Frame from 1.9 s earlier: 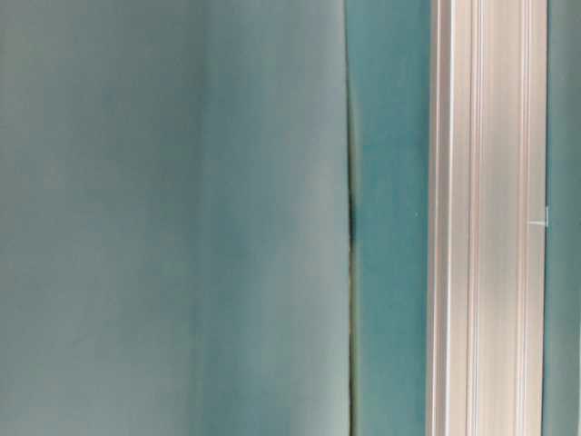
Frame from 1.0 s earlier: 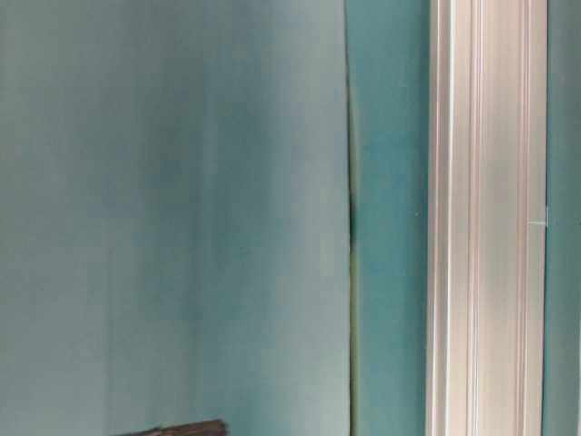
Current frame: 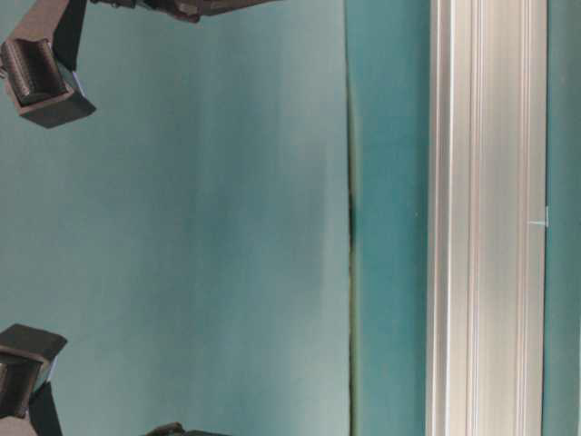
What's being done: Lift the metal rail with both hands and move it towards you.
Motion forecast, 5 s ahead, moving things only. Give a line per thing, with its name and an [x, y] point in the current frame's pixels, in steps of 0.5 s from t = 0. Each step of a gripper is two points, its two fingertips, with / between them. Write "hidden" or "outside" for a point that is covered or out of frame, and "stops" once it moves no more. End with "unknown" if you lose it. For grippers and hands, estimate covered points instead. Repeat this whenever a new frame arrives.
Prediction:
silver metal rail: [487, 218] [487, 218] [487, 218] [487, 218] [487, 218] [487, 218] [487, 218] [388, 216] [228, 215] [9, 218] hidden
left gripper: [295, 434]/[295, 434] outside [390, 434]/[395, 434] [418, 434]/[427, 434] [445, 434]/[459, 434] [468, 434]/[486, 434] [471, 434]/[486, 434] [371, 434]/[382, 434] [216, 434]/[225, 434] outside outside
right gripper: [300, 0]/[300, 0] [360, 0]/[361, 0] [402, 3]/[405, 0] [427, 5]/[436, 0] [452, 7]/[466, 0] [473, 8]/[490, 0] [476, 1]/[490, 0] outside outside outside outside

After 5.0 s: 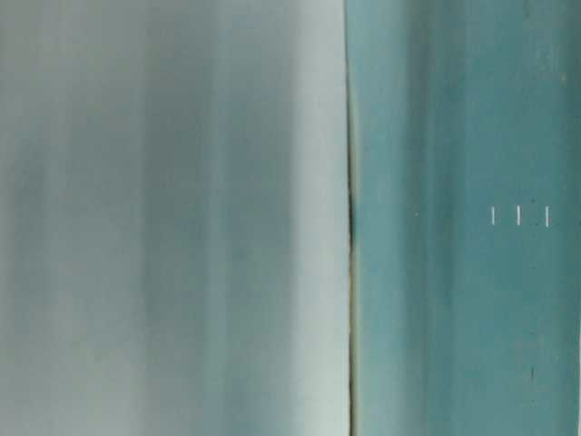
silver metal rail: hidden hidden [139, 216] [313, 218] [455, 216] [490, 219] [499, 219] [509, 220] [516, 220] stops
left gripper: outside outside outside [365, 434]/[377, 434] [436, 434]/[450, 434] [463, 434]/[477, 434] [468, 434]/[481, 434] [477, 434]/[490, 434] [488, 434]/[501, 434] stops
right gripper: outside outside outside [374, 0]/[386, 0] [436, 0]/[450, 0] [472, 0]/[486, 0] [484, 0]/[497, 0] [493, 0]/[506, 0] stops

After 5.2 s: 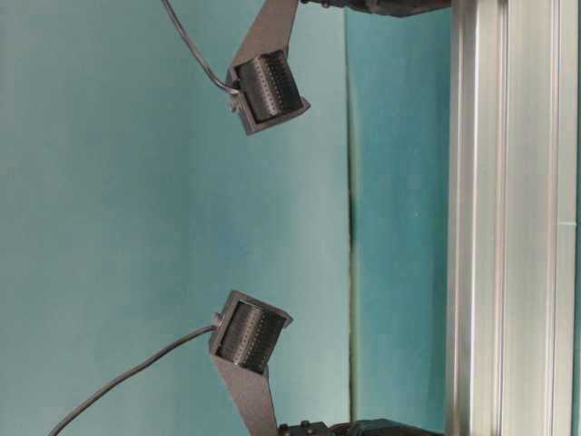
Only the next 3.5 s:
left gripper: [483, 434]/[497, 434] [488, 434]/[502, 434] [486, 434]/[502, 434] [438, 427]/[462, 430] [399, 421]/[430, 426] outside outside outside
right gripper: [497, 0]/[510, 0] [497, 0]/[511, 0] [497, 0]/[511, 0] [483, 11]/[510, 0] [427, 24]/[459, 0] [260, 38]/[272, 0] outside outside

